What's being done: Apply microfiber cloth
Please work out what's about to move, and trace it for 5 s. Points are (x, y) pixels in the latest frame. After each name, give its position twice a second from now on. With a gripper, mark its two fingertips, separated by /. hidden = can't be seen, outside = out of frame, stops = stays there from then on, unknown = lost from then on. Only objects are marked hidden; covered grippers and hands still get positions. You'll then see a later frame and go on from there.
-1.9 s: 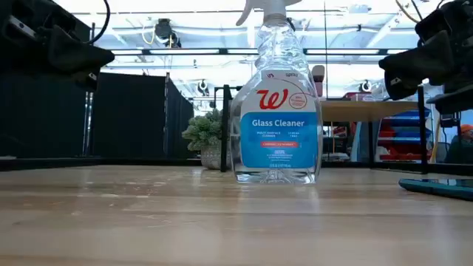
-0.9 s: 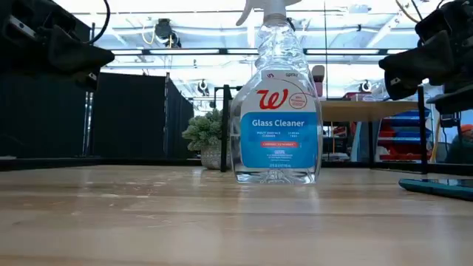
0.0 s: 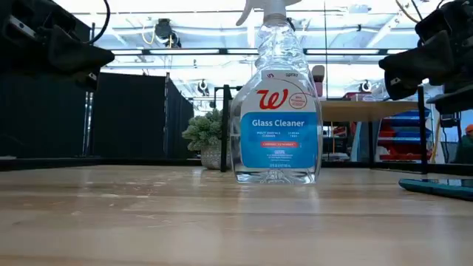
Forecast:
glass cleaner spray bottle: (276, 102) (276, 102) (276, 102) (276, 102) (276, 102) (277, 102) (277, 102) (262, 100) stops
teal tablet: (457, 188) (457, 188) (457, 188) (457, 188) (457, 188) (457, 188) (457, 188) (457, 188) (457, 188) (447, 195) (436, 202)
left gripper: (115, 55)/(113, 58) (115, 55)/(113, 58) (115, 55)/(113, 58) (123, 42)/(121, 45) (149, 47)/(147, 51) (201, 82)/(197, 86) (252, 116)/(248, 120) (242, 118)/(237, 123) (225, 117)/(222, 120) (263, 112)/(257, 117) (300, 107)/(293, 114)
right gripper: (378, 63)/(381, 66) (374, 65)/(376, 68) (370, 66)/(372, 69) (364, 38)/(367, 41) (353, 37)/(356, 40) (333, 77)/(336, 80) (313, 117)/(316, 120) (282, 118)/(285, 122) (358, 134)/(361, 136) outside outside

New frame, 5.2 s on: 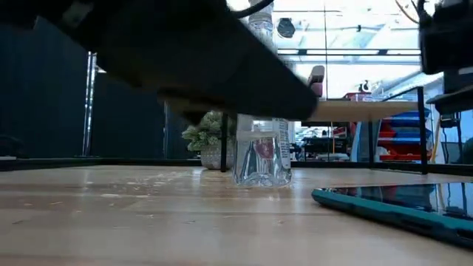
teal tablet: (432, 205) (432, 205) (435, 205) (435, 204) (435, 208) (432, 196) (414, 151) (389, 87) (367, 36) (354, 38) (349, 33)
left gripper: (315, 105)/(307, 113) (350, 225)/(344, 219) (349, 231)/(341, 223) (353, 232)/(345, 225) (358, 232)/(350, 225) (358, 242)/(351, 231) (338, 219)/(331, 212) outside outside (221, 0)/(229, 22) (237, 2)/(249, 31)
right gripper: outside outside outside outside outside outside outside outside (384, 21)/(388, 26) (361, 32)/(366, 35) (356, 27)/(361, 31)

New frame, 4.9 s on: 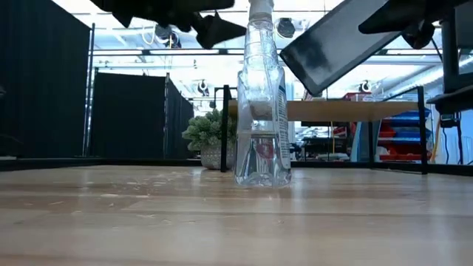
teal tablet: (351, 34) (339, 29) (327, 23) (315, 16) (306, 5) (322, 16) (375, 24) (435, 47) (439, 53) (429, 74) (433, 78)
left gripper: (234, 2)/(247, 31) (247, 1)/(259, 29) (259, 1)/(272, 28) (269, 0)/(281, 27) (266, 6)/(277, 31) (241, 23)/(255, 42) (208, 4)/(216, 33) (212, 0)/(213, 16) (281, 0)/(267, 16) (398, 0)/(372, 0) (406, 0)/(388, 0)
right gripper: (358, 28)/(363, 32) (347, 25)/(351, 29) (335, 22)/(340, 25) (324, 16)/(329, 20) (319, 6)/(323, 10) (334, 14)/(339, 17) (387, 15)/(392, 20) (406, 16)/(412, 19) (396, 17)/(402, 20) (388, 8)/(394, 10) (395, 2)/(401, 5)

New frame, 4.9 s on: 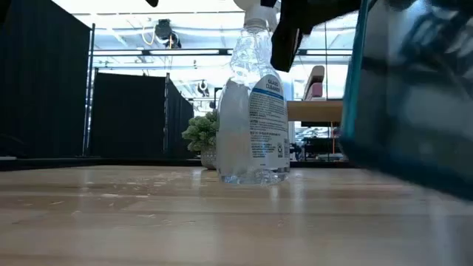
teal tablet: (432, 74) (436, 89) (436, 93) (439, 95) (435, 90) (431, 85) (429, 83) (427, 85) (427, 81) (429, 76) (431, 71)
orange microfiber cloth: hidden hidden hidden hidden hidden hidden (427, 98) (432, 96) (418, 26) (427, 26) (437, 26)
left gripper: (406, 0)/(388, 0) outside outside outside outside outside (401, 8)/(390, 17) (400, 2)/(389, 10) stops
right gripper: (395, 2)/(401, 5) outside outside outside outside outside (426, 48)/(420, 55) (447, 42)/(441, 50) outside outside outside

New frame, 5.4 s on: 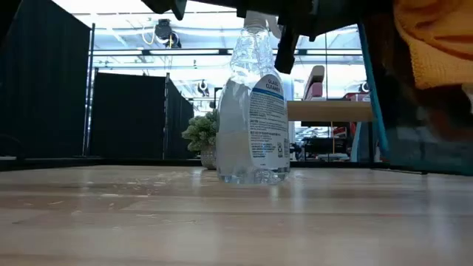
teal tablet: (432, 66) (358, 59) (343, 52) (347, 51) (352, 51) (359, 54) (366, 57) (386, 58) (429, 55) (361, 14) (306, 1)
orange microfiber cloth: (445, 26) (428, 93) (457, 62) hidden hidden hidden hidden hidden hidden hidden hidden
left gripper: (399, 0)/(388, 7) (364, 0)/(354, 8) (356, 0)/(347, 1) (357, 0)/(348, 0) (358, 0)/(350, 0) outside outside outside outside outside outside

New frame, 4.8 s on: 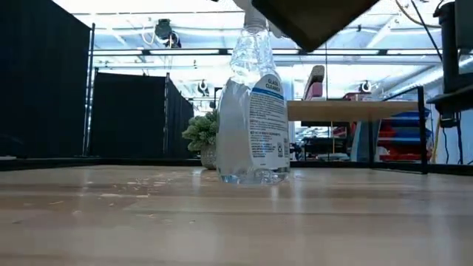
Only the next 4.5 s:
teal tablet: (321, 1) (284, 1) hidden hidden hidden hidden (341, 46) (348, 39) (354, 33) (362, 20)

